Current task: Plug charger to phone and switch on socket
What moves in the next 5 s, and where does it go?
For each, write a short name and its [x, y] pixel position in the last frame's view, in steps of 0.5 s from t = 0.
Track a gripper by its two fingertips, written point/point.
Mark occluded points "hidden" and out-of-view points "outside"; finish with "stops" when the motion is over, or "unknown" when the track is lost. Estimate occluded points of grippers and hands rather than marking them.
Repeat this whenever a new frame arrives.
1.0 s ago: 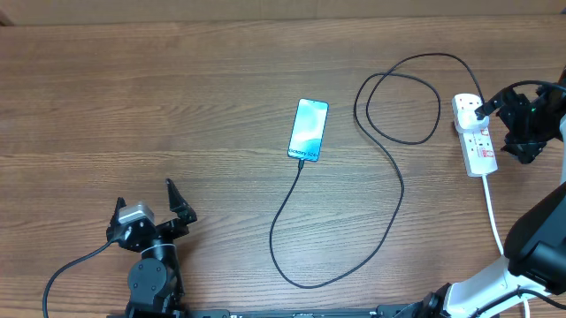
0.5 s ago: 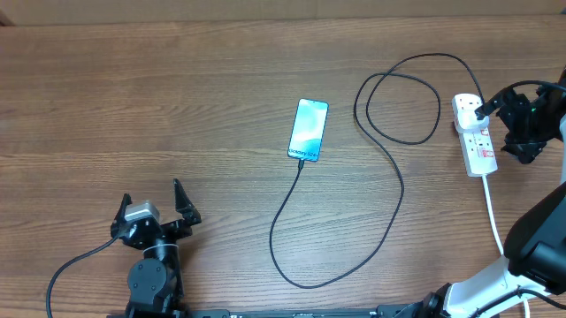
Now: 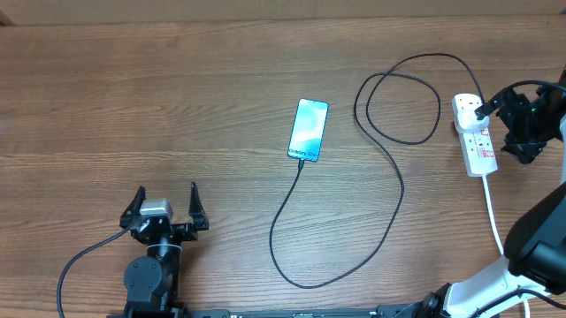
robot's right gripper: [478, 112]/[504, 146] [478, 112]/[504, 146] [478, 112]/[504, 146] [478, 112]/[504, 146] [478, 112]/[504, 146] [483, 104]/[509, 138] [485, 71]/[516, 102] [457, 38]/[499, 62] [455, 65]/[496, 86] [411, 126]/[460, 124] [404, 165]/[452, 161]

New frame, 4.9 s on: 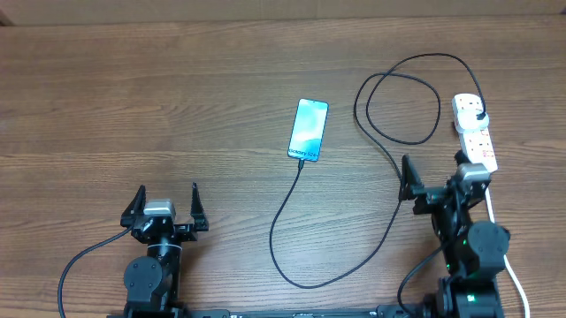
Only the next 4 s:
robot's right gripper: [406, 160]/[454, 156] [402, 173]/[448, 169] [403, 179]/[449, 175] [394, 184]/[440, 173] [389, 187]/[435, 173] stops

